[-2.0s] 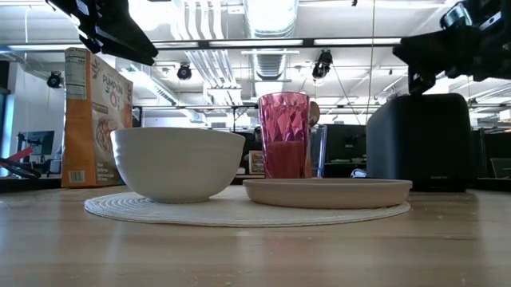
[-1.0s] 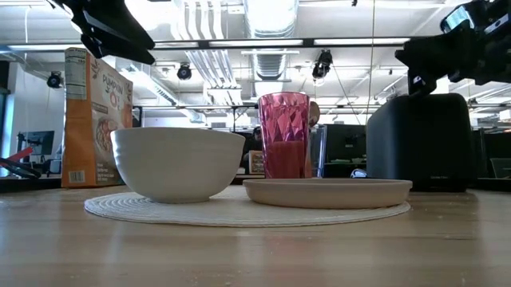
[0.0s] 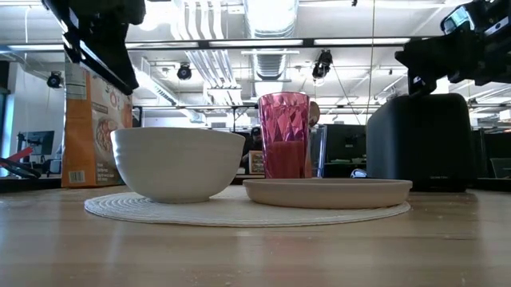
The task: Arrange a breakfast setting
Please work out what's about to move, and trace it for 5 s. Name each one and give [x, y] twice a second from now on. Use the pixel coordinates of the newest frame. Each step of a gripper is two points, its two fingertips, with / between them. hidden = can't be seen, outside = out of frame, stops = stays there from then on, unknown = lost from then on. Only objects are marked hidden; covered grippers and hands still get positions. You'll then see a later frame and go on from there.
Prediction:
orange Pumpkin O's cereal box: [98, 122] [98, 122] [98, 122] [98, 122] [98, 122] [104, 123] [106, 124] [107, 124] [108, 122] [109, 120] [110, 117]
robot's left gripper: [131, 93]/[136, 88] [88, 94]/[112, 100] [65, 94]/[100, 102] [59, 102]/[97, 117] [67, 109]/[107, 121] [83, 120]/[120, 131] [87, 118]/[123, 128] [89, 119]/[120, 129] [86, 121]/[114, 130] [91, 123]/[106, 129] [101, 118]/[107, 121]

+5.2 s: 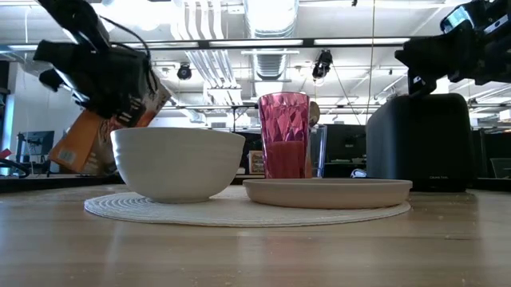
orange Pumpkin O's cereal box: [111, 116] [129, 62] [117, 38] [95, 22] [80, 11] [87, 5] [106, 0] [132, 0] [116, 4] [97, 16] [79, 27]
robot's left gripper: [110, 113]/[111, 113] [130, 60]/[130, 60] [120, 9]/[120, 9] outside outside outside outside outside outside outside outside

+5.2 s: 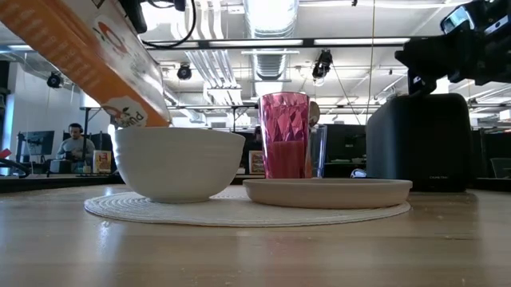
orange Pumpkin O's cereal box: [72, 32] [73, 36] [73, 36] [77, 34] [86, 34] [111, 26] [112, 27] [110, 32] [105, 35] [98, 38] [93, 42]

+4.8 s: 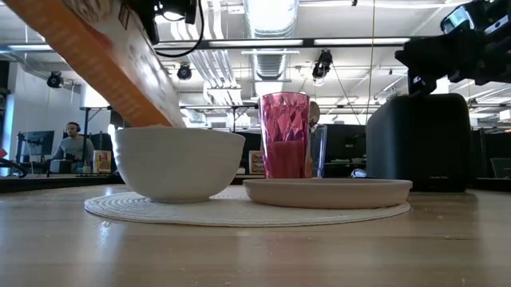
orange Pumpkin O's cereal box: [93, 41] [98, 38] [110, 28] [116, 22] [117, 16] [119, 16] [125, 20] [118, 25] [94, 38] [52, 63] [66, 47]
white bowl: [177, 163] [177, 163] [177, 163] [177, 163] [177, 163] [177, 163] [177, 163] [177, 163] [177, 163] [163, 159] [174, 162]

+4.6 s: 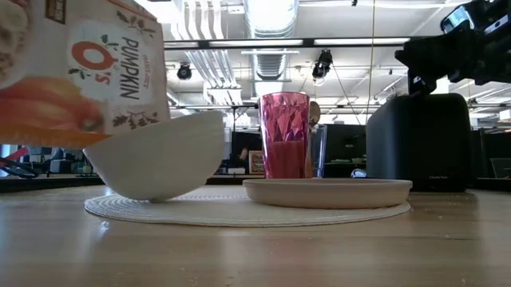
orange Pumpkin O's cereal box: [44, 68] [72, 41] [106, 49] [131, 62] [121, 95] [107, 110] [99, 114] [97, 116] [95, 117] [97, 119] [101, 121]
white bowl: [159, 158] [178, 163] stops
robot's left gripper: outside outside outside [133, 24]/[133, 24] [120, 72]/[120, 72] [99, 101]/[99, 101] [92, 115]/[92, 115] [83, 118]/[83, 118] [89, 110]/[89, 110] [88, 115]/[88, 115] [81, 119]/[87, 121]

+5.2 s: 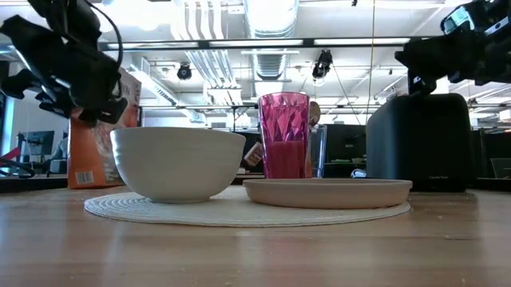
robot's left gripper: [82, 121]/[93, 124] [75, 127]/[90, 132] [69, 138]/[82, 140] [130, 104]/[139, 97] [173, 66]/[179, 61] stops
robot's right gripper: [404, 55]/[398, 60] [404, 54]/[398, 59] [404, 55]/[398, 60] [404, 54]/[398, 59] [404, 54]/[398, 59] [405, 55]/[398, 60] [403, 59]/[397, 60] [400, 38]/[395, 44] [390, 1]/[386, 10] [405, 70]/[410, 75] [399, 70]/[404, 74]

